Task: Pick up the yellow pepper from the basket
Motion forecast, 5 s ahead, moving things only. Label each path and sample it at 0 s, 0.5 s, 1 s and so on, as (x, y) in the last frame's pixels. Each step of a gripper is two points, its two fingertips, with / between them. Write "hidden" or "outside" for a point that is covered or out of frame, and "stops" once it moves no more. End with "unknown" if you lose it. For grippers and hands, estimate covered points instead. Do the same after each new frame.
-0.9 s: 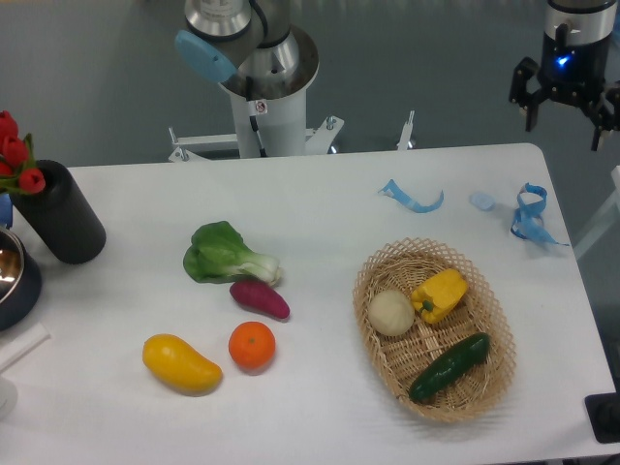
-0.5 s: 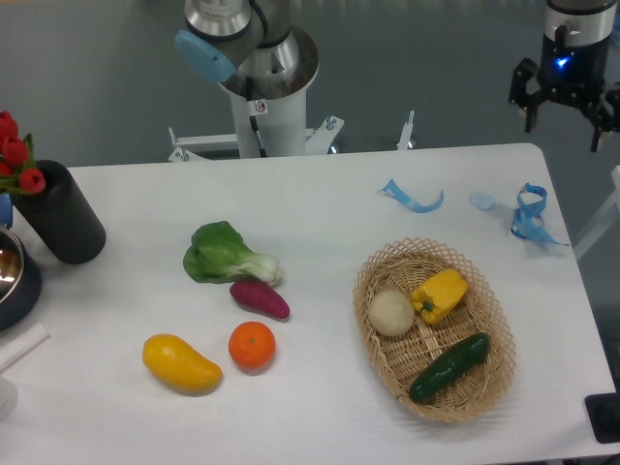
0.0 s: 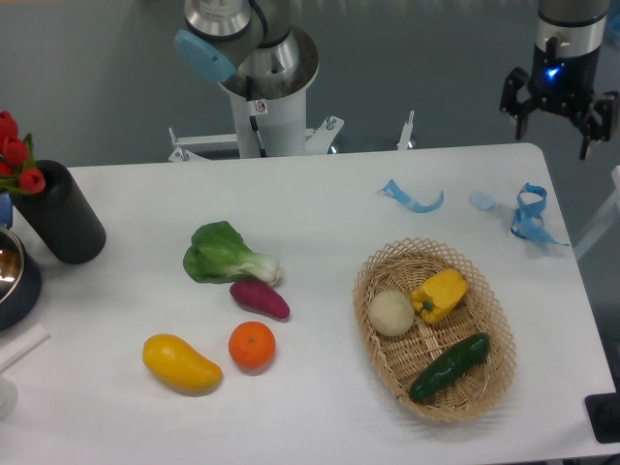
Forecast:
yellow bell pepper: (440, 294) (440, 294) (440, 294) (440, 294) (440, 294) (440, 294) (440, 294) (440, 294) (443, 294) (455, 294) (478, 290)
gripper: (580, 153)/(520, 135) (565, 173)/(505, 157) (549, 216)/(489, 201) (517, 246)/(462, 230) (490, 275)/(440, 252) (483, 279)/(440, 249) (470, 290)/(428, 259) (466, 297)/(425, 266) (464, 305)/(424, 274) (457, 298)/(441, 287) (493, 290)/(474, 281)

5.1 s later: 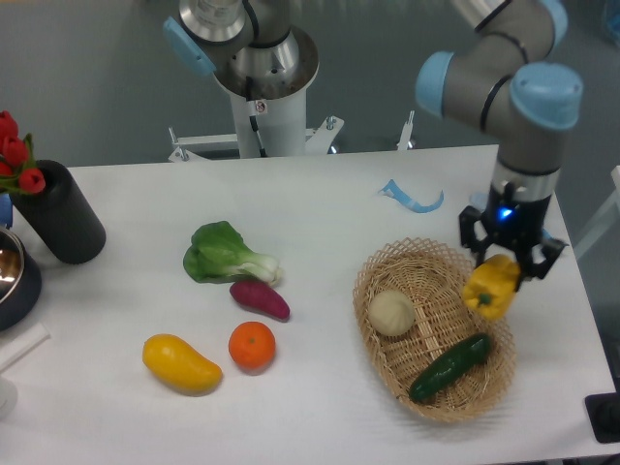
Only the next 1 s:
yellow bell pepper: (491, 286) (528, 232) (535, 201)
gripper: (508, 284)/(488, 275) (545, 230)/(524, 221) (553, 199)/(532, 190)

